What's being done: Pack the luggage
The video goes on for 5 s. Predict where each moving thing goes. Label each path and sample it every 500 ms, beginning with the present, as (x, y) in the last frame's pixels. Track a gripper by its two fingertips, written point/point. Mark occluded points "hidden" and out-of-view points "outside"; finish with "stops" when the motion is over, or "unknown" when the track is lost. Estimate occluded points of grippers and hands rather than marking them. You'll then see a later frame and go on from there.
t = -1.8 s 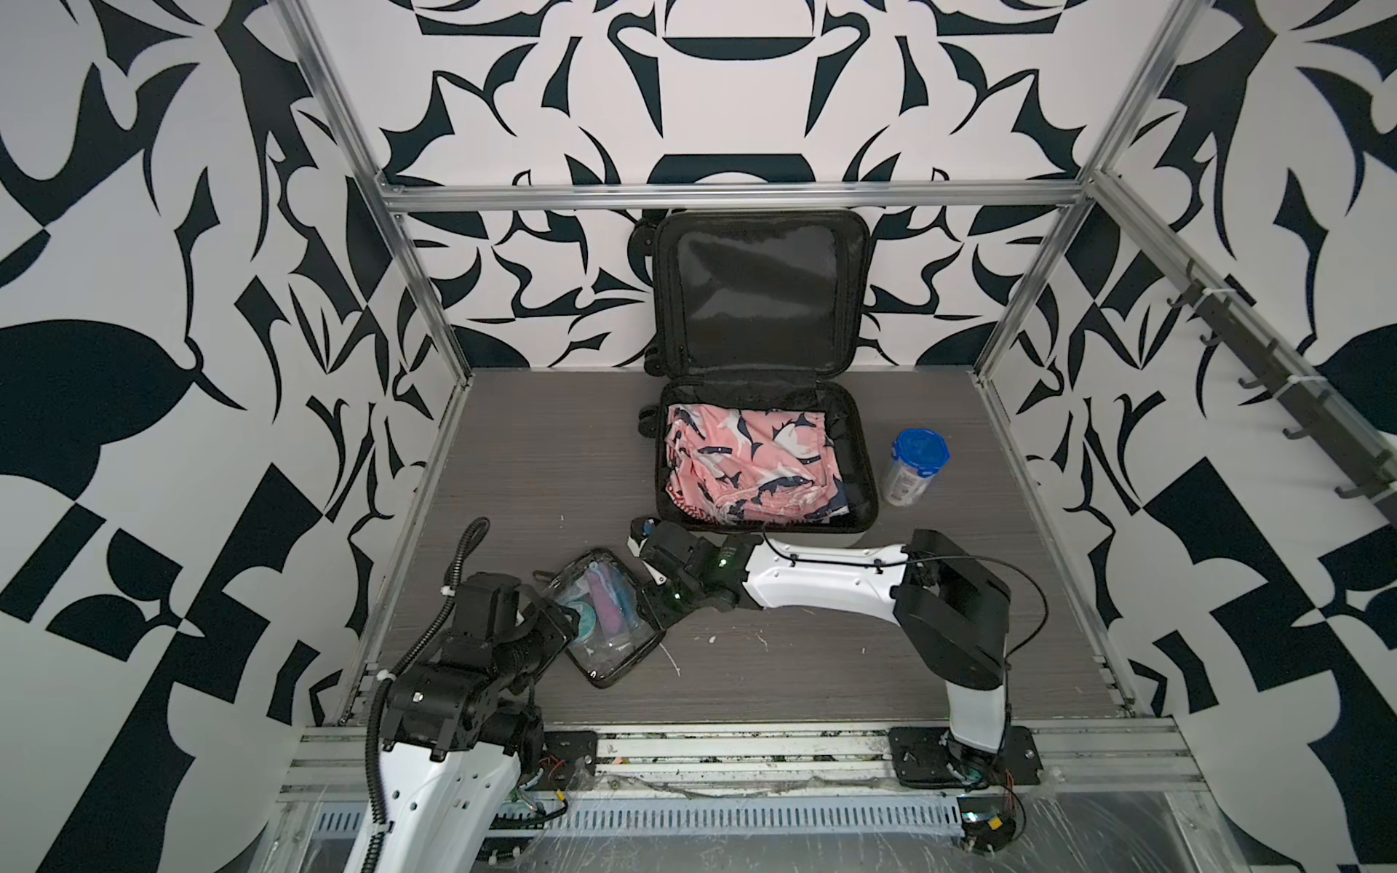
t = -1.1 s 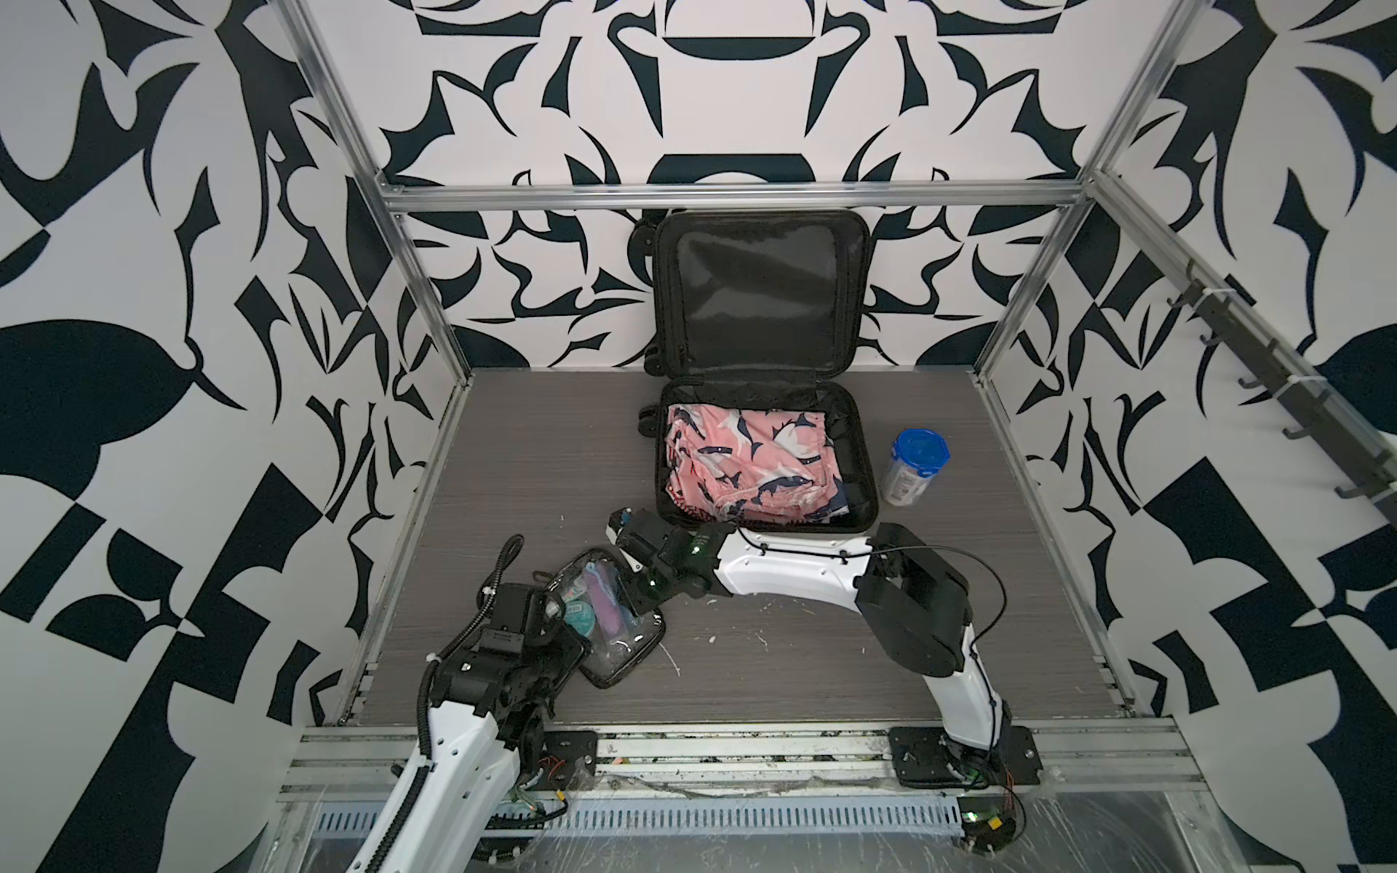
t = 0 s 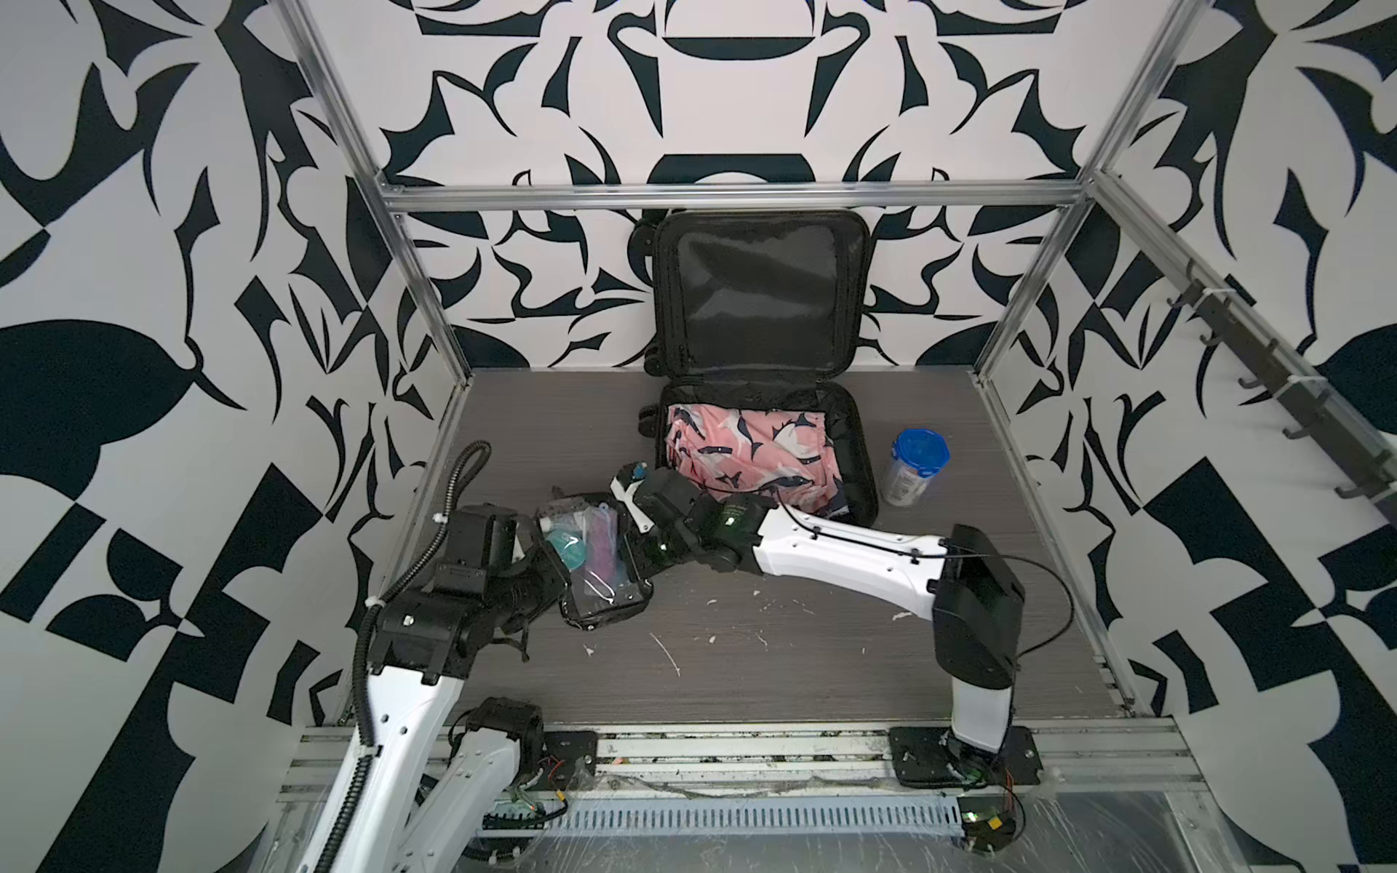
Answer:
clear toiletry pouch: (594, 559) (690, 476) (788, 450) (815, 454) (806, 460) stops
robot's left gripper: (568, 573)/(568, 572) (659, 489)/(659, 489) (776, 446)/(776, 446) (793, 458)/(793, 458) (777, 466)/(778, 466) (775, 463)/(775, 463) (764, 462)/(780, 456) (751, 427)/(775, 418) (681, 450)/(733, 440) (654, 524)/(704, 510) (667, 506)/(717, 492)
robot's right gripper: (619, 558)/(619, 558) (719, 482)/(719, 482) (829, 449)/(830, 449) (844, 465)/(845, 465) (831, 460)/(831, 460) (829, 461)/(829, 461) (829, 460)/(832, 460) (838, 430)/(869, 434) (895, 425)/(954, 431) (894, 450)/(949, 456) (893, 440)/(947, 445)

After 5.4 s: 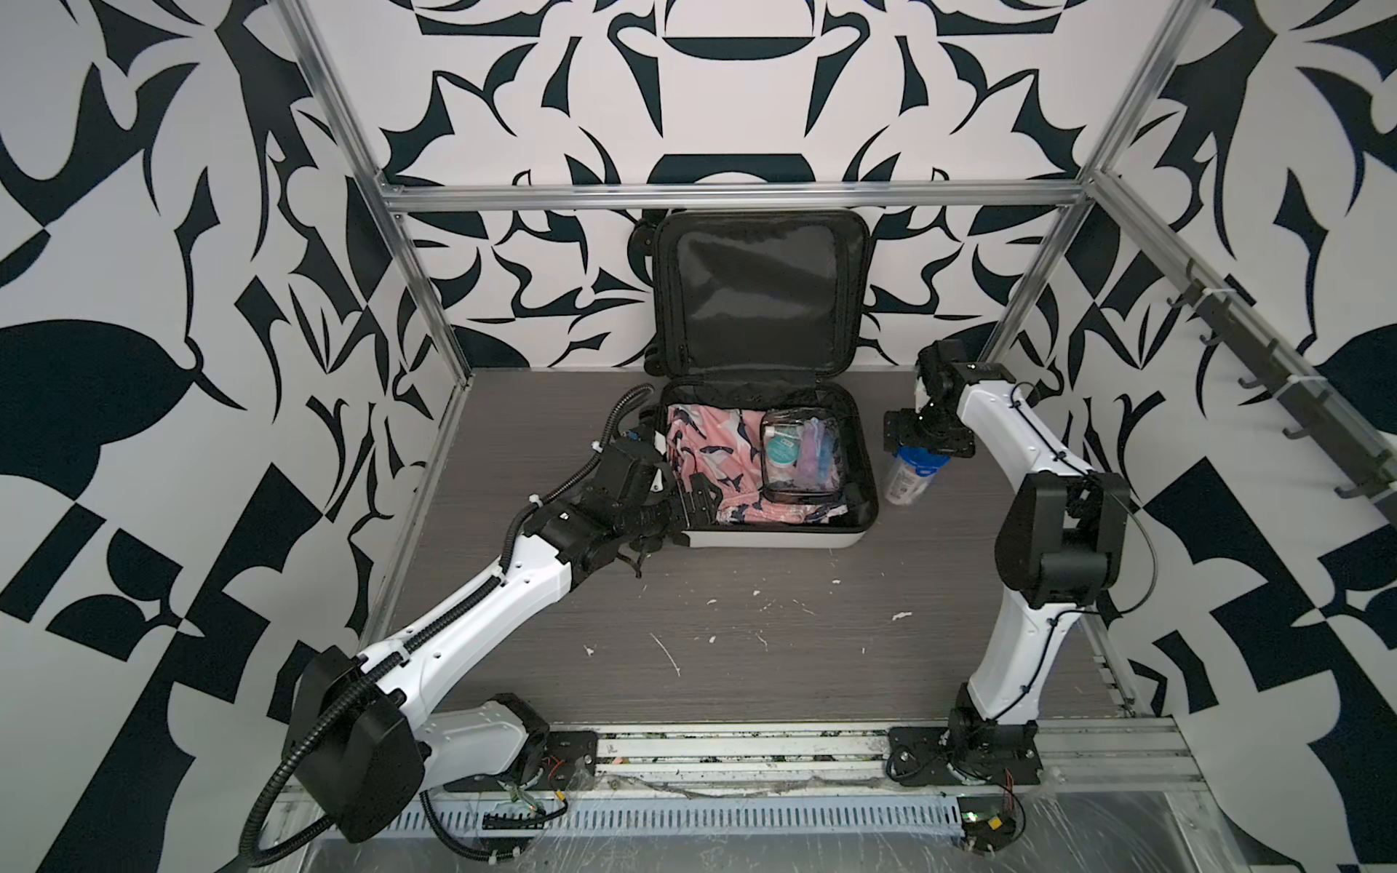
clear cup with blue lid: (915, 465) (917, 465) (902, 435) (784, 441) (731, 433) (720, 422) (718, 450) (725, 477) stops
robot's left gripper: (669, 506)/(719, 493) (668, 505)/(716, 490) (644, 497)/(688, 476) (645, 507)/(689, 485) (640, 513)/(683, 491) (636, 516)/(677, 493) (635, 520)/(675, 496) (634, 518)/(675, 495) (632, 501)/(672, 477) (608, 423)/(642, 397) (602, 357)/(640, 348)
robot's right gripper: (890, 446)/(942, 451) (894, 444)/(943, 449) (905, 396)/(955, 412) (765, 413)/(812, 417) (712, 403)/(760, 399) (703, 388)/(750, 379) (697, 424)/(742, 410) (677, 455)/(728, 440) (694, 463)/(727, 455) (697, 471)/(732, 464) (729, 406)/(786, 399)

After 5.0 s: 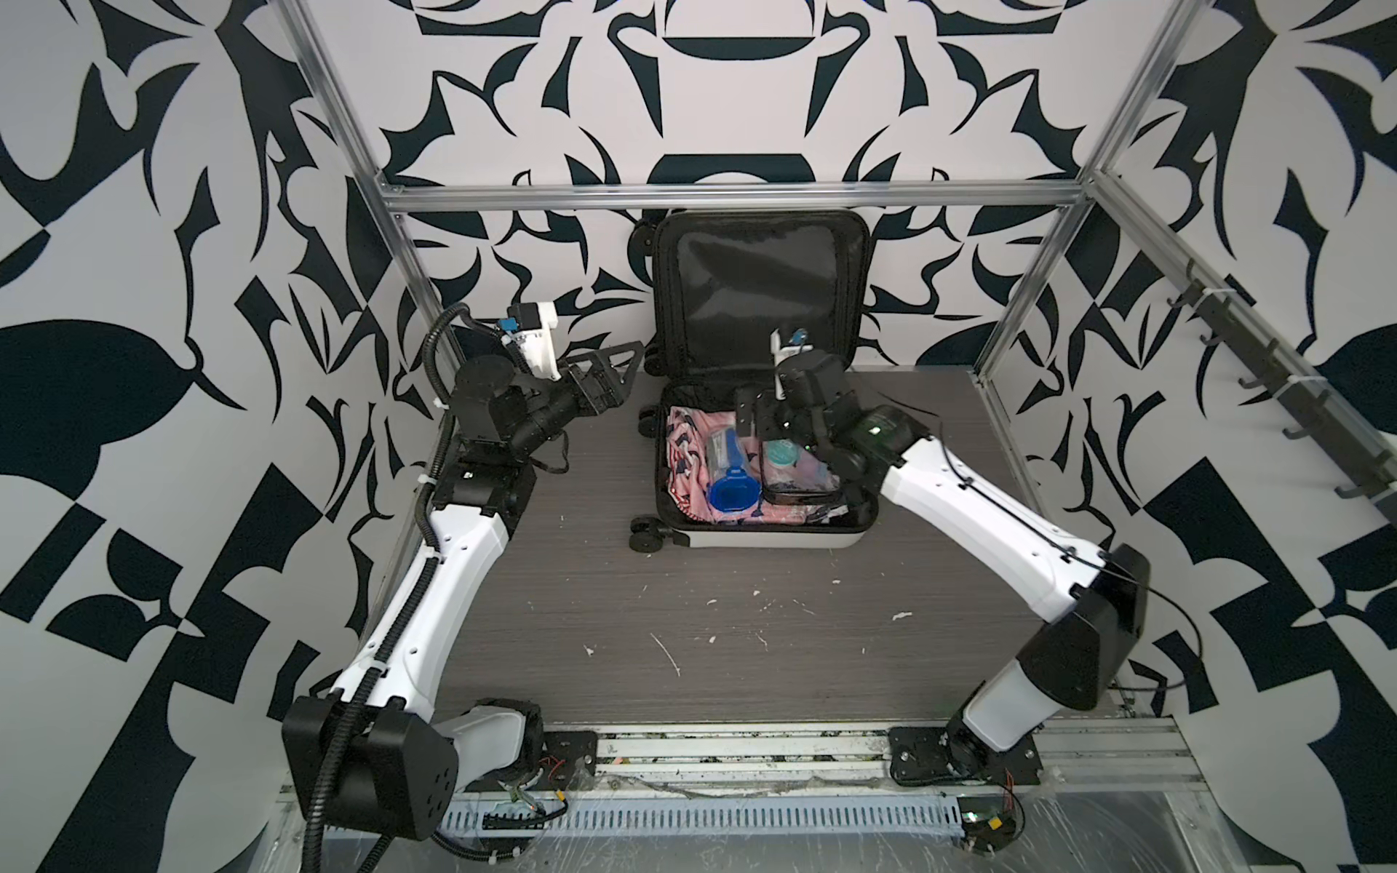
clear toiletry pouch: (801, 456) (801, 456) (801, 456) (801, 456) (801, 456) (801, 456) (801, 456) (801, 457) (801, 473) (803, 499) (803, 502)
clear cup with blue lid: (731, 471) (731, 471) (731, 471) (731, 471) (731, 471) (731, 471) (731, 471) (731, 472) (729, 488) (729, 516) (729, 519)
white hard-shell suitcase with black lining: (760, 380) (760, 380) (760, 380) (760, 380) (760, 380) (760, 380) (760, 380) (762, 380) (762, 392) (764, 416) (766, 419)
pink patterned garment: (753, 463) (753, 463) (753, 463) (753, 463) (753, 463) (753, 463) (753, 463) (753, 464) (751, 482) (751, 509) (751, 513)
robot's left gripper: (602, 354)/(640, 347) (613, 335)/(650, 325) (640, 311)/(664, 304) (645, 282)/(663, 282) (657, 285)/(673, 286) (659, 282)/(671, 284) (661, 280)/(668, 281) (664, 278)/(667, 278) (668, 290)/(671, 291) (664, 312)/(667, 313) (666, 321)/(669, 322)
robot's right gripper: (738, 398)/(796, 393) (840, 355)/(892, 369) (873, 327)/(914, 349) (874, 313)/(899, 328) (862, 292)/(884, 298) (867, 286)/(890, 291) (857, 257)/(875, 259) (857, 266)/(858, 267) (867, 281)/(869, 281) (865, 299)/(867, 299) (874, 308)/(877, 308)

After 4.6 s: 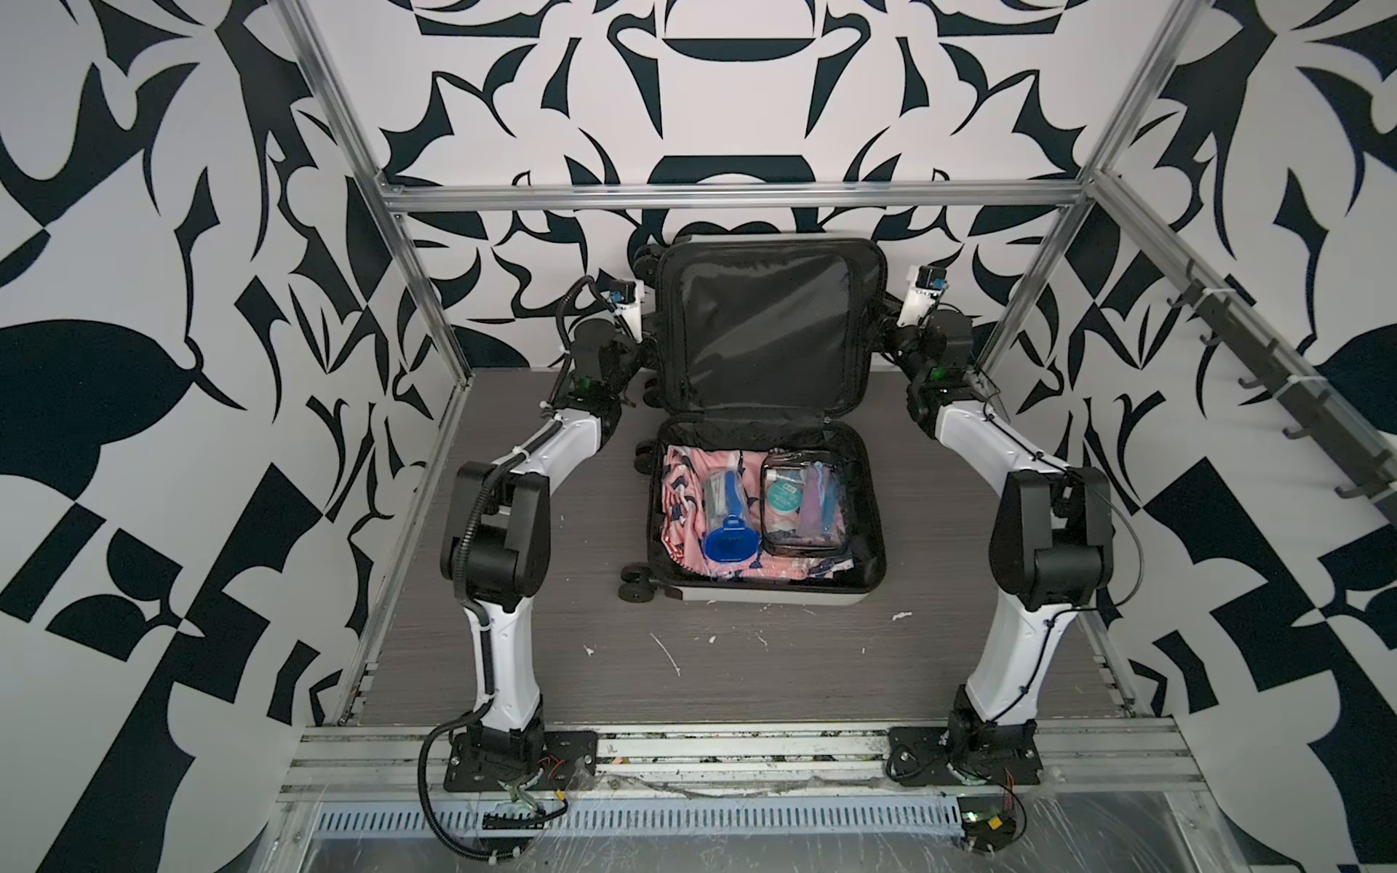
white hard-shell suitcase with black lining: (764, 419) (766, 419) (766, 432) (768, 461) (768, 488) (765, 499) (760, 507) (760, 509) (760, 509) (760, 508) (757, 495)
robot's left gripper: (665, 313)/(668, 314) (666, 323)/(670, 323) (660, 345)/(663, 346) (648, 386)/(676, 396) (631, 461)/(666, 471) (607, 538)/(635, 536) (593, 591)/(621, 580) (570, 552)/(613, 538) (574, 523)/(609, 504) (603, 522)/(631, 507) (617, 527)/(642, 516)
robot's right gripper: (865, 299)/(868, 299) (876, 310)/(879, 310) (879, 334)/(883, 334) (871, 373)/(888, 373) (880, 437)/(901, 438) (900, 515)/(918, 524) (926, 565)/(945, 579) (904, 579)/(921, 590) (884, 617)/(900, 628) (864, 614)/(879, 627) (855, 591)/(872, 604)

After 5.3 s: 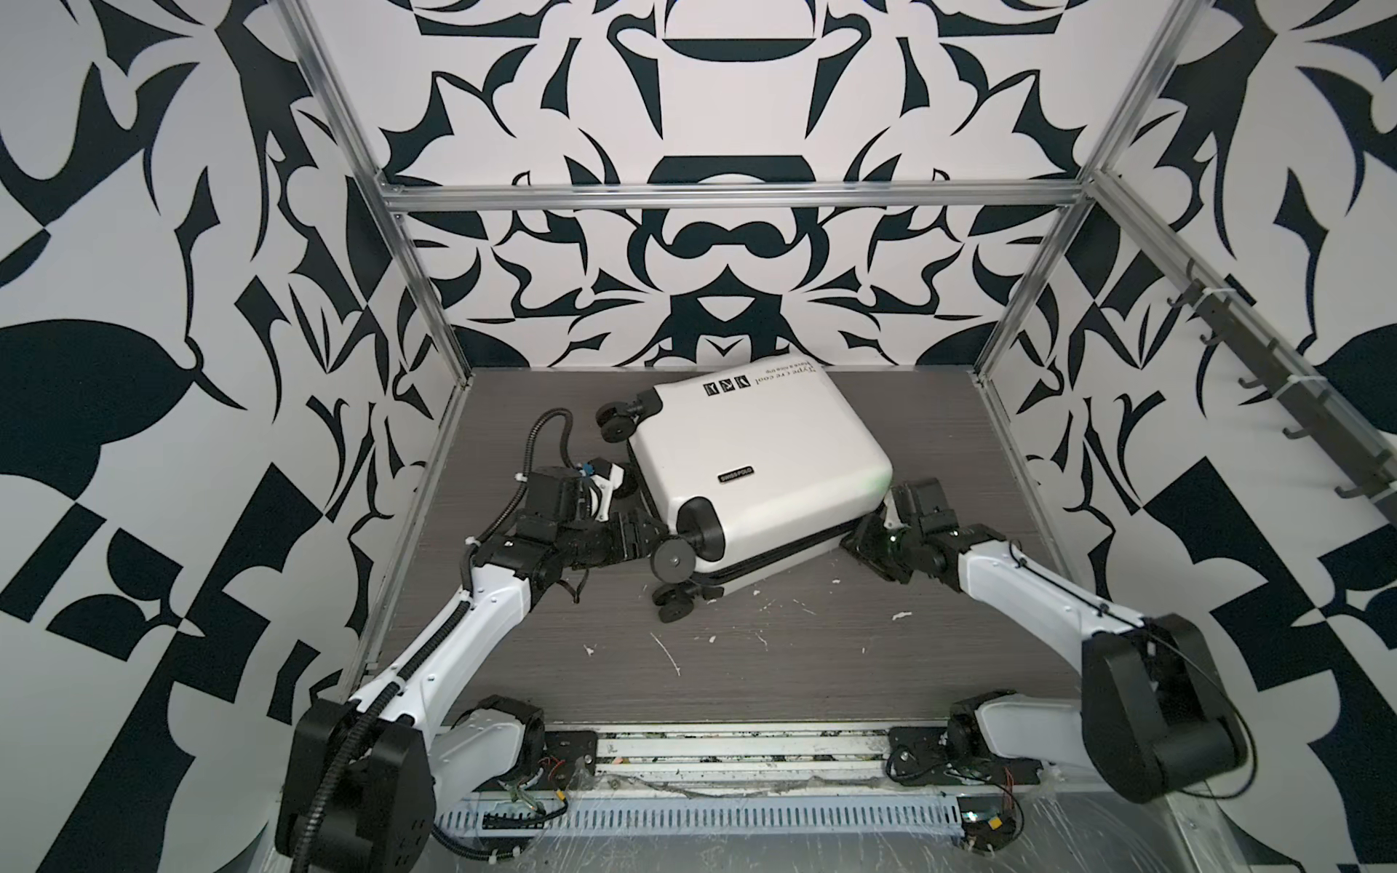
white hard-shell suitcase with black lining: (753, 478) (751, 451) (751, 450) (751, 450) (754, 450) (770, 461) (756, 451) stops
robot's left gripper: (642, 538)/(668, 532) (701, 545)/(728, 548) (601, 456)/(644, 456) (579, 384)/(604, 370) (634, 411)/(652, 400) (652, 459)/(671, 450) (639, 490)/(660, 481) (654, 508)/(678, 500) (643, 502)/(670, 495) (636, 539)/(661, 531) (657, 537)/(681, 531)
robot's right gripper: (841, 543)/(858, 555) (842, 488)/(855, 500) (866, 486)/(882, 499) (881, 515)/(894, 525) (878, 494)/(888, 501) (868, 476)/(874, 481) (830, 436)/(836, 440) (827, 403)/(840, 412) (884, 406)/(902, 417) (861, 535)/(878, 539) (782, 569)/(807, 565)

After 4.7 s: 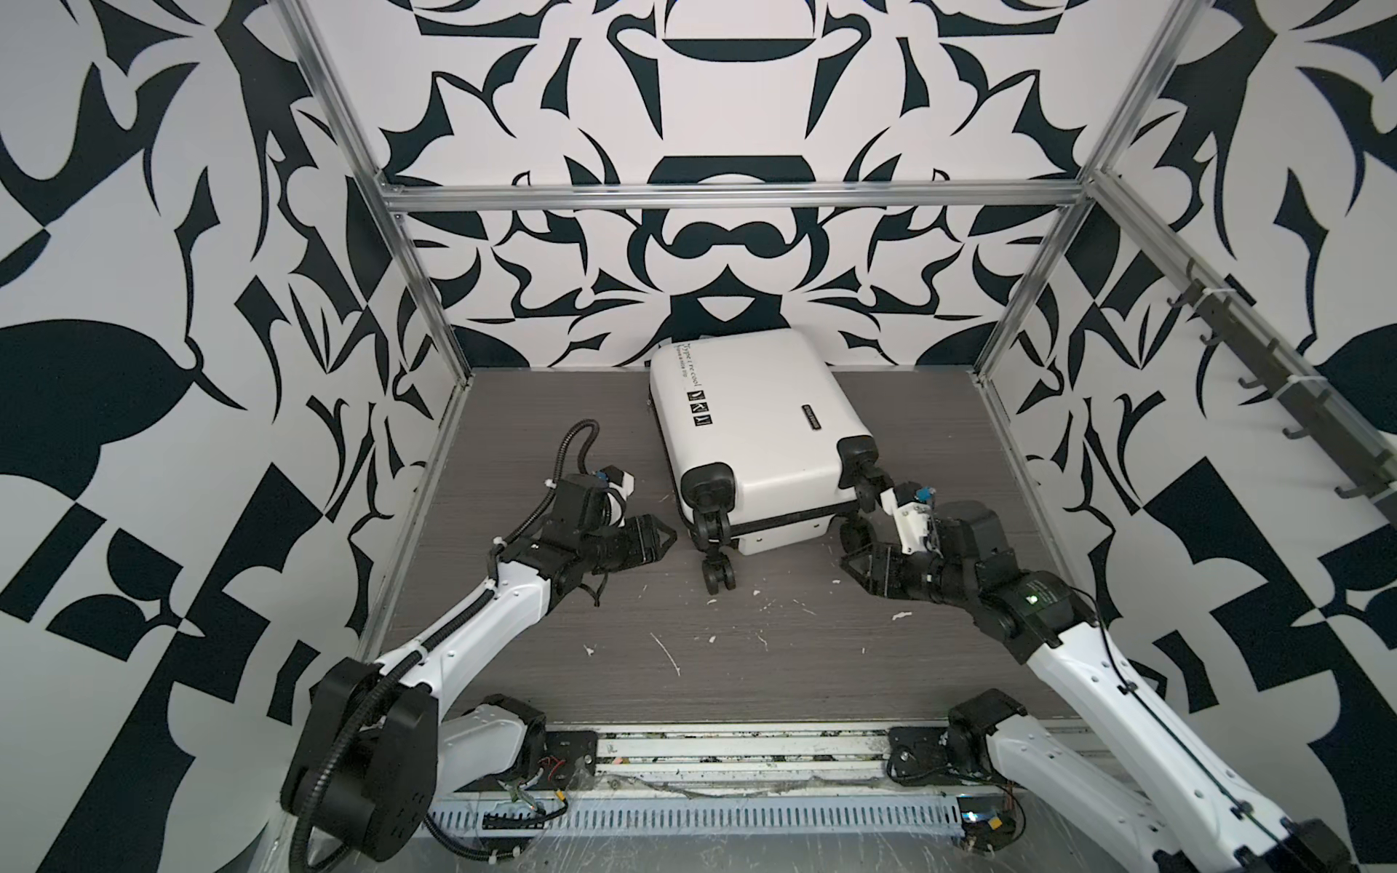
white hard-shell suitcase with black lining: (762, 445) (762, 445) (768, 439) (777, 432) (777, 432) (777, 432) (777, 432) (778, 429) (779, 426) (792, 432) (794, 434)
robot's left gripper: (649, 542)/(674, 535) (664, 536)/(688, 530) (692, 543)/(716, 538) (702, 529)/(726, 527) (621, 508)/(672, 499) (643, 510)/(684, 509) (674, 509)/(704, 514) (677, 499)/(710, 511) (674, 481)/(709, 500) (702, 503)/(721, 519) (716, 505)/(729, 515)
robot's right gripper: (840, 561)/(858, 563) (726, 559)/(755, 551) (715, 535)/(759, 528) (734, 519)/(781, 514) (726, 514)/(769, 510) (725, 509)/(755, 506) (731, 506)/(753, 500) (743, 501)/(764, 492) (749, 505)/(769, 496) (771, 511)/(791, 502) (773, 514)/(792, 505)

